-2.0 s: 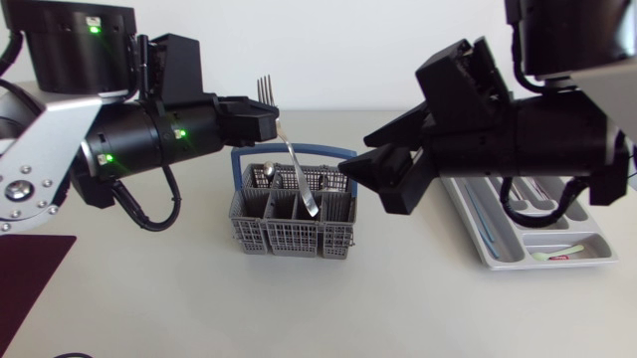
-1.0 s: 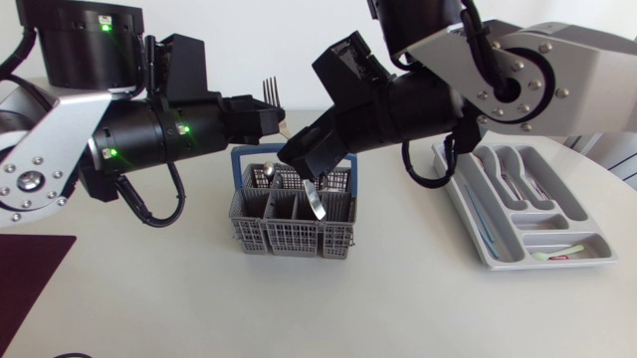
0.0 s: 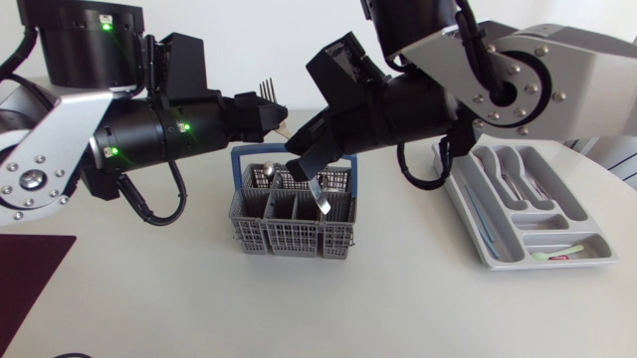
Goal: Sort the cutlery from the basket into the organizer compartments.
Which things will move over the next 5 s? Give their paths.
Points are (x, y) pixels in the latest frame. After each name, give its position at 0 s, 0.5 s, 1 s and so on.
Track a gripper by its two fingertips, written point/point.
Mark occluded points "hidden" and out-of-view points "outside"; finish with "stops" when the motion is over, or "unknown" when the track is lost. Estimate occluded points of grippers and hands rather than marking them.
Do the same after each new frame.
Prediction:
metal fork: (297, 147) (342, 142) (492, 114) (513, 139) (527, 164) (525, 174) (526, 173) (529, 179) stops
robot's left gripper: (281, 122)/(289, 121) (209, 60)/(232, 53) (185, 73)/(211, 74) (205, 136)/(229, 144) (204, 155)/(226, 164) (201, 161)/(226, 171) (200, 169)/(224, 179) (199, 184)/(222, 196) (208, 208)/(222, 218) (226, 219)/(227, 221) (238, 237)/(238, 237)
robot's right gripper: (287, 148)/(288, 147) (328, 140)/(330, 139) (472, 110)/(473, 110) (526, 151)/(527, 151) (518, 160)/(519, 160) (514, 173)/(515, 173) (513, 170)/(514, 170) (506, 178)/(521, 177) (455, 155)/(473, 150) (403, 160)/(405, 159) (366, 158)/(366, 158)

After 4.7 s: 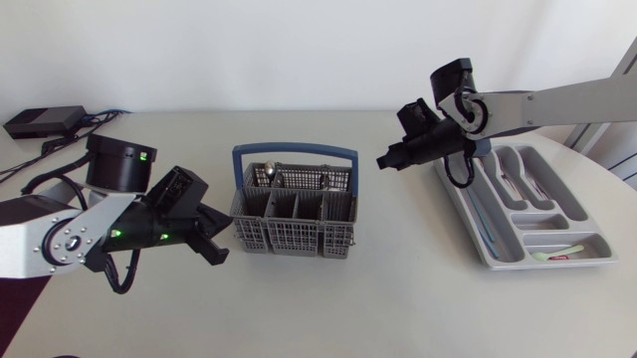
gray cutlery basket with blue handle: (296, 205) (296, 205) (295, 210) (314, 219) (324, 220) stops
metal spoon: (332, 198) (332, 198) (334, 210) (343, 235) (343, 242) (343, 242) (342, 245) (341, 248) stops
small metal teaspoon: (272, 182) (273, 182) (279, 180) (312, 179) (335, 183) (335, 183) (341, 185) (346, 188) (351, 190) (351, 190) hidden
robot's left gripper: (232, 227)/(232, 228) (239, 235)/(239, 235) (234, 228)/(234, 229) (251, 208)/(251, 208) (267, 192)/(268, 193) (253, 193)/(253, 193) (273, 202)/(273, 202) (288, 192)/(288, 192) (264, 189)/(264, 189) (258, 207)/(258, 207) (257, 212)/(257, 212)
robot's right gripper: (384, 164)/(384, 164) (356, 161)/(356, 160) (348, 179)/(348, 179) (365, 211)/(365, 211) (372, 226)/(372, 226) (382, 224)/(382, 224) (378, 239)/(378, 239) (373, 248)/(373, 248) (372, 237)/(372, 236) (344, 242)/(349, 237) (339, 249)/(345, 239)

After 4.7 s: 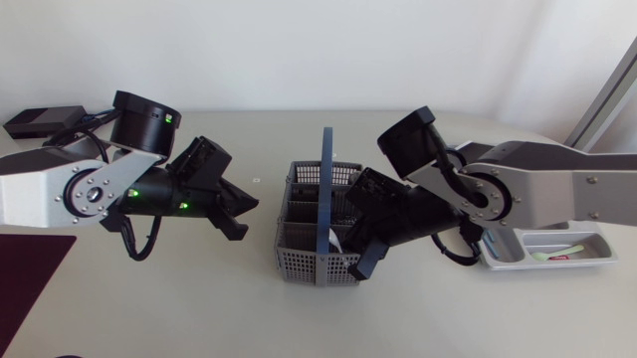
metal spoon: (340, 252) (339, 250) (337, 249) (332, 244) (331, 243) (330, 241) (329, 241) (330, 244) (333, 246) stops
robot's right gripper: (342, 249)/(347, 241) (338, 250)/(345, 239) (334, 250)/(341, 237) (329, 246)/(335, 236) (333, 244)/(333, 243) (338, 245)/(340, 241) (339, 233)/(348, 221) (325, 225)/(340, 210) (332, 219)/(349, 203) (345, 219)/(356, 194) (349, 239)/(350, 208)

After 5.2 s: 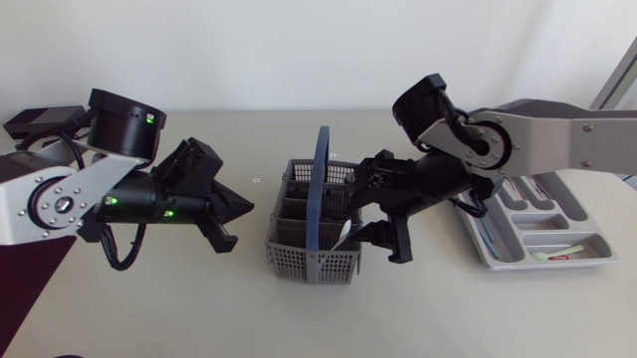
gray cutlery basket with blue handle: (315, 216) (316, 216) (316, 216) (320, 217) (328, 218) (330, 219) (334, 219) (337, 219) stops
metal spoon: (335, 245) (336, 245) (340, 245) (345, 246) (352, 247) (355, 247) (358, 247) (361, 246) (365, 245) stops
robot's left gripper: (253, 215)/(253, 215) (253, 216)/(253, 216) (254, 217)/(254, 217) (254, 217)/(254, 217) (255, 217)/(255, 217) (256, 221)/(256, 221) (256, 223)/(256, 223) (254, 221)/(254, 221) (254, 223)/(254, 223) (245, 222)/(245, 222) (272, 212)/(272, 213)
robot's right gripper: (351, 243)/(349, 212) (354, 239)/(349, 214) (347, 243)/(344, 230) (355, 247)/(350, 230) (362, 247)/(354, 226) (369, 245)/(360, 223) (377, 245)/(368, 222) (376, 242)/(372, 233) (371, 238)/(371, 237) (383, 233)/(379, 221) (400, 230)/(400, 228)

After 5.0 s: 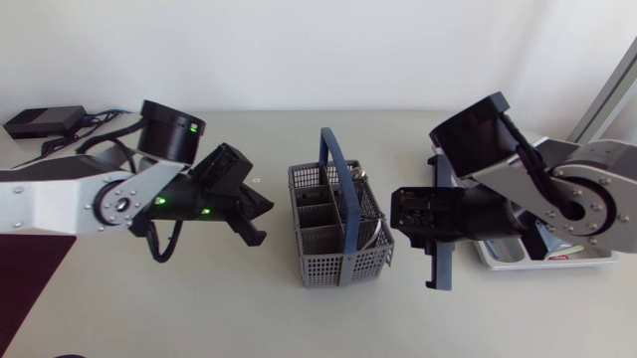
gray cutlery basket with blue handle: (339, 218) (332, 219) (329, 219) stops
metal spoon: (367, 243) (359, 247) (345, 251) (331, 256) (331, 256) (331, 256) (316, 253) (296, 250) (289, 247) stops
small metal teaspoon: (353, 185) (353, 188) (359, 194) (364, 200) (364, 200) (364, 200) (364, 210) (364, 223) (364, 234) stops
robot's left gripper: (272, 212)/(272, 213) (289, 191)/(289, 191) (304, 181)/(304, 181) (260, 180)/(260, 180) (259, 251)/(259, 251) (272, 262)/(272, 263) (262, 242)/(262, 242) (262, 220)/(262, 220) (266, 210)/(266, 210) (238, 213)/(238, 213) (239, 246)/(239, 246)
robot's right gripper: (400, 230)/(400, 228) (382, 249)/(382, 249) (354, 273)/(354, 273) (399, 210)/(399, 210) (401, 177)/(401, 177) (378, 176)/(378, 176) (378, 191)/(378, 191) (384, 207)/(384, 207) (392, 214)/(392, 214) (372, 206)/(380, 198) (304, 229)/(313, 216)

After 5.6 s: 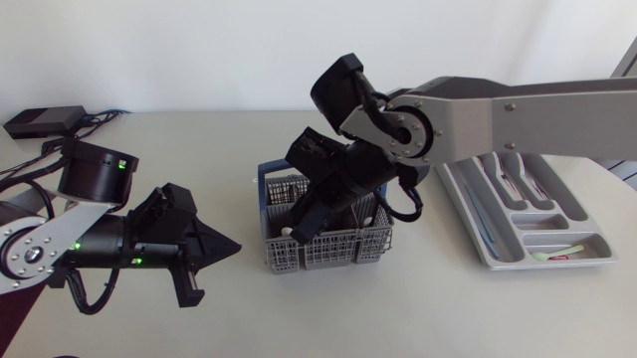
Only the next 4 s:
metal spoon: (286, 243) (286, 243) (287, 243) (287, 243) hidden hidden hidden (291, 228) (318, 216)
robot's right gripper: (290, 227)/(300, 214) (291, 236)/(301, 222) (287, 227)/(298, 214) (285, 234)/(295, 221) (281, 237)/(289, 227) (286, 234)/(287, 232) (287, 232)/(287, 232) (283, 215)/(283, 215) (290, 212)/(290, 212)

